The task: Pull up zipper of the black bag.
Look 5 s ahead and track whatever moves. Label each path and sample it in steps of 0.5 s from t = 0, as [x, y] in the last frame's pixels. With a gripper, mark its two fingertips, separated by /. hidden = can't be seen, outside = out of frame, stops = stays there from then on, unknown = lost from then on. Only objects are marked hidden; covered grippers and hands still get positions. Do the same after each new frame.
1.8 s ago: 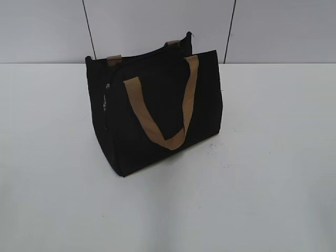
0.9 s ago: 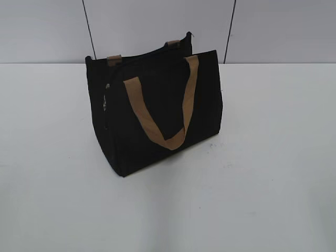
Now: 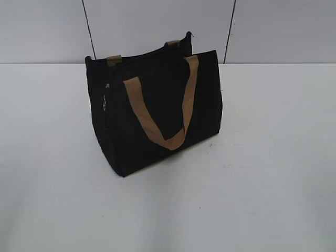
robot's left gripper: outside outside [34, 119]/[50, 136] [68, 124]/[82, 139] [96, 114]/[106, 129] [100, 114]/[110, 129] [101, 125]/[109, 136] [106, 124]/[113, 135] [107, 115]/[115, 126] [101, 121]/[101, 122] [87, 89]/[87, 89]
robot's right gripper: outside outside outside [247, 19]/[264, 3] [226, 7]/outside [225, 7]/outside [225, 7]/outside [225, 7]/outside [225, 7]/outside [225, 7]/outside outside

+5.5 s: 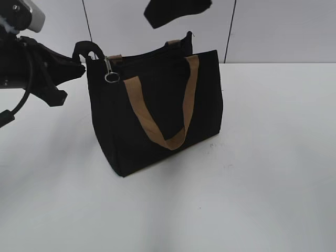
robot's left gripper: [80, 69]/[80, 70] [57, 41]/[58, 41] [55, 33]/[56, 33] [55, 33]/[56, 33] [55, 33]/[56, 33] [55, 33]/[55, 33] [47, 60]/[48, 60] [43, 80]/[44, 81] [50, 97]/[51, 97] [46, 107]/[46, 107] [43, 107]/[43, 107]
robot's right gripper: [149, 19]/[164, 7] [125, 29]/[138, 14] [117, 49]/[127, 33] [105, 66]/[109, 52] [105, 73]/[108, 59] [106, 67]/[107, 66] [107, 71]/[107, 71] [107, 71]/[107, 71] [110, 70]/[110, 70] [128, 59]/[128, 59] [152, 51]/[152, 51]

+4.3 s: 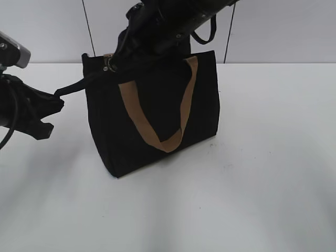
robot's left gripper: [55, 105]/[56, 106] [44, 107]/[44, 107] [43, 107]/[44, 107] [44, 103]/[49, 107] [16, 63]/[41, 78] outside/[16, 4] outside outside outside/[6, 2] outside/[13, 1] outside/[13, 1]
robot's right gripper: [119, 64]/[119, 64] [130, 57]/[130, 57] [184, 45]/[184, 45] [193, 43]/[201, 39] [208, 25]/[225, 15] [284, 3]/outside outside outside outside outside outside

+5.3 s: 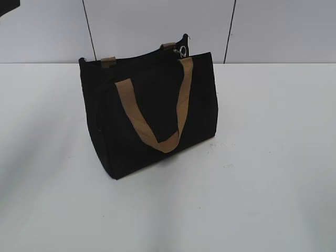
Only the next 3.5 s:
robot's left gripper: outside/[18, 0] [18, 40]/[37, 50] outside outside outside outside outside outside

